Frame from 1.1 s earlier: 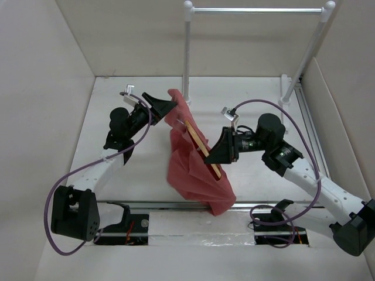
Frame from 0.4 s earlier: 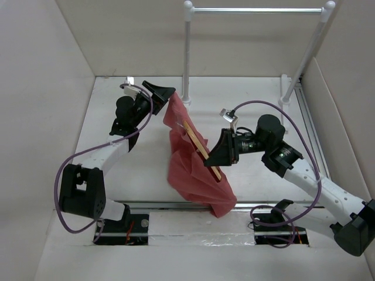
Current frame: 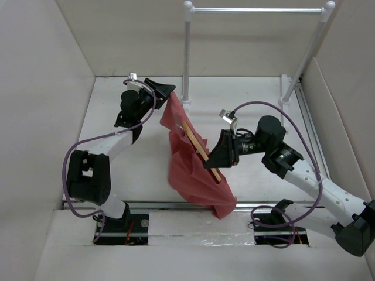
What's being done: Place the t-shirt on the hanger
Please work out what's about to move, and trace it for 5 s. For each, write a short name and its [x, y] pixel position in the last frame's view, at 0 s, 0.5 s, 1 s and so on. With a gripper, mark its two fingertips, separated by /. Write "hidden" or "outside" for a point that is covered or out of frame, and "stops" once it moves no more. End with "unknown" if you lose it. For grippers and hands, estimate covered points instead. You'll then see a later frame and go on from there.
red t-shirt: [195, 164] [195, 163] [193, 154] [198, 144] [204, 133] [220, 121] [231, 123] [249, 115] [253, 108] [260, 103] [261, 103]
wooden hanger: [195, 138] [196, 137] [199, 130] [204, 111] [209, 91] [229, 74] [254, 65] [278, 52] [288, 43] [297, 39] [298, 39]
robot's left gripper: [169, 93]/[174, 86] [165, 88]/[166, 87] [152, 78]/[153, 77] [144, 59]/[146, 58] [148, 63]/[153, 60] [149, 91]/[156, 91] [150, 98]/[151, 99] [153, 112]/[159, 114] stops
robot's right gripper: [204, 166]/[203, 165] [206, 167]/[205, 165] [208, 161]/[207, 159] [214, 156]/[212, 154] [218, 141]/[216, 139] [231, 125]/[230, 124] [240, 94]/[241, 95] [266, 69]/[266, 71] [277, 58]/[276, 60] [285, 52]/[284, 54] [287, 51]/[286, 54]

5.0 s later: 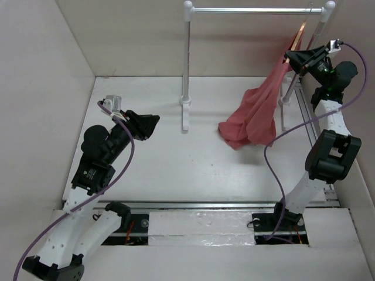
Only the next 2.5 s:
robot's left gripper: [153, 115]/[159, 116] [153, 115]/[159, 115] [154, 115]/[159, 115] [153, 115]/[160, 115] [149, 113]/[166, 115] [144, 110]/[162, 113]
robot's right gripper: [287, 51]/[286, 54] [287, 50]/[287, 52] [287, 52]/[286, 55] [291, 48]/[288, 58] [296, 39]/[303, 49] [315, 38]/[328, 44]

